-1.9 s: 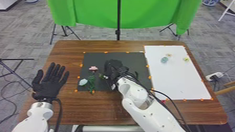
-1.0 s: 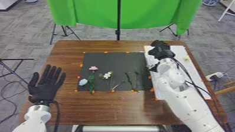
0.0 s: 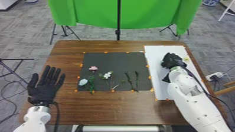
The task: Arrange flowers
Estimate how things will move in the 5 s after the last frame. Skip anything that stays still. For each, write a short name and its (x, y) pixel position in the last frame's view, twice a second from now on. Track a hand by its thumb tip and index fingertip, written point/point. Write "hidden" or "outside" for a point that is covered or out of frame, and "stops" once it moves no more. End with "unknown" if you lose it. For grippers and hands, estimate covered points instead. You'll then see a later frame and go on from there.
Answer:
round blue-green flower head: hidden (161, 63) (132, 61) (118, 70) (117, 76) stops
right hand: (162, 64)/(164, 59) (161, 65)/(163, 60) (134, 62)/(134, 57) (120, 72)/(120, 67) (119, 77)/(118, 72) (118, 79)/(117, 73) (129, 70)/(131, 61) (181, 54)/(184, 45) (179, 56)/(182, 49) (177, 59)/(180, 53) (176, 62)/(177, 57)

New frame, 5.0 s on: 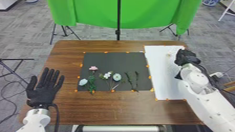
pale peach flower head: (169, 55) (169, 55) (169, 55) (169, 55) hidden hidden hidden hidden hidden (142, 80) (143, 81)
left hand: (62, 76)/(58, 71) (63, 77)/(58, 71) (63, 76)/(58, 71) (63, 76)/(58, 71) (64, 76)/(59, 70) (65, 75)/(60, 69) (65, 75)/(60, 69) (64, 75)/(59, 70) (63, 76)/(58, 70) (62, 74)/(57, 69) (60, 71)/(55, 66)
right hand: (176, 62)/(177, 57) (150, 63)/(150, 58) (139, 68)/(138, 62) (130, 74)/(129, 69) (145, 68)/(144, 62) (159, 62)/(159, 56) (167, 58)/(167, 53) (157, 63)/(156, 58) (146, 72)/(146, 67) (141, 81)/(140, 75) (144, 70)/(144, 61)

